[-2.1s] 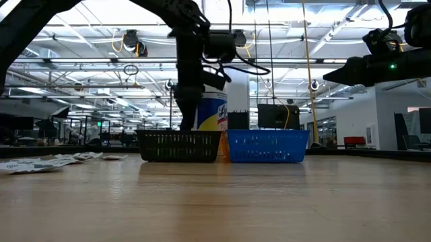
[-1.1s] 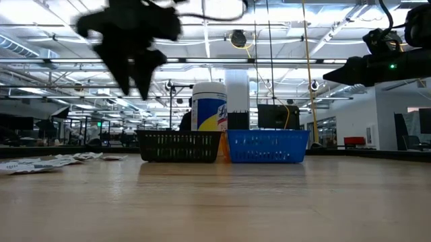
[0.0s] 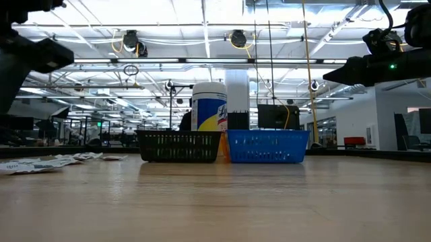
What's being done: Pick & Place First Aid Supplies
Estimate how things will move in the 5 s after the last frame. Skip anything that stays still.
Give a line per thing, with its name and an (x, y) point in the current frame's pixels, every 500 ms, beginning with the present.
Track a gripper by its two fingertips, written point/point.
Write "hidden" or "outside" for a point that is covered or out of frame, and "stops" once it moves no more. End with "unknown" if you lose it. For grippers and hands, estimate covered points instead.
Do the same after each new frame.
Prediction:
white wrapped bandage: hidden hidden hidden hidden (27, 81) (109, 86) (150, 106) (162, 116) hidden hidden hidden
white printed packet: (27, 167) (27, 167) (29, 167) (33, 167) stops
robot's left gripper: (8, 115)/outside outside outside outside (2, 87)/(2, 87) (123, 91)/(123, 91) (144, 113)/(144, 113) (171, 126)/(171, 126) (183, 130)/(182, 131) (179, 115)/(183, 117) (158, 104)/(174, 101)

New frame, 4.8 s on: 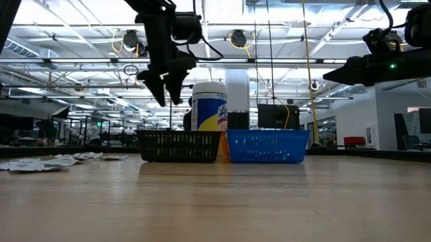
robot's left gripper: (165, 107)/(179, 106) (137, 107)/(159, 104) (86, 94)/(120, 92) outside outside outside outside outside outside outside (74, 87)/(74, 87)

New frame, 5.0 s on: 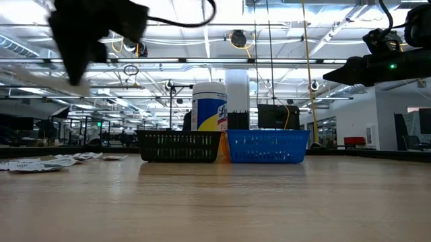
white wrapped bandage: (54, 82) (120, 106) hidden hidden hidden hidden hidden hidden hidden hidden hidden
robot's left gripper: (74, 87)/(74, 87) (128, 109)/(128, 109) (163, 107)/(163, 107) (184, 119)/(184, 119) (193, 135)/(193, 135) (192, 122)/(191, 123) (190, 104)/(190, 100) (150, 102)/(146, 94) (24, 71)/outside outside outside

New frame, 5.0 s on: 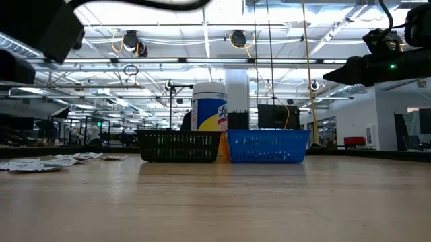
white wrapped bandage: hidden hidden hidden hidden (75, 28) (142, 70) (166, 91) (183, 123) hidden hidden hidden
robot's left gripper: outside outside outside outside (84, 40)/(83, 40) (133, 78)/(133, 78) (164, 94)/(164, 94) (181, 126)/(181, 126) (181, 127)/(179, 128) (177, 120)/(175, 122) (144, 100)/(150, 99)

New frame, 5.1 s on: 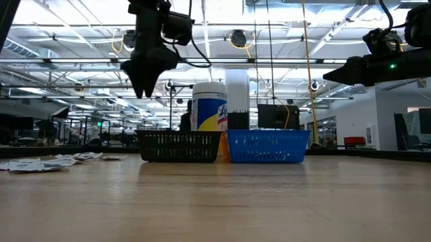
small white packet: (88, 155) (88, 155) (88, 155) (88, 155) (86, 149) (84, 143) (83, 134) (88, 116) (122, 121) (157, 126) (185, 130)
robot's left gripper: (139, 99)/(147, 98) (107, 113)/(117, 114) (84, 127)/(95, 129) (85, 146)/(97, 148) (88, 157)/(99, 159) (94, 158)/(95, 158) (82, 137)/(82, 137) (94, 121)/(94, 121) (156, 106)/(156, 106) (176, 122)/(176, 122) (192, 135)/(193, 135)

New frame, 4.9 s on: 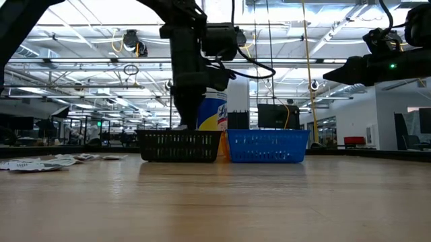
small white packet: (114, 158) (114, 158) (114, 158) (114, 158) (114, 158) (113, 158) (112, 157) (110, 148) (120, 135) (136, 120) (153, 105)
robot's left gripper: (192, 135)/(192, 135) (190, 136)/(193, 135) (183, 133)/(191, 130) (150, 124)/(158, 120) (115, 123)/(121, 120) (112, 148)/(119, 150) (105, 161)/(111, 162) (106, 161)/(107, 161) (95, 133)/(96, 133) (76, 115)/(76, 116) (139, 106)/(139, 106)

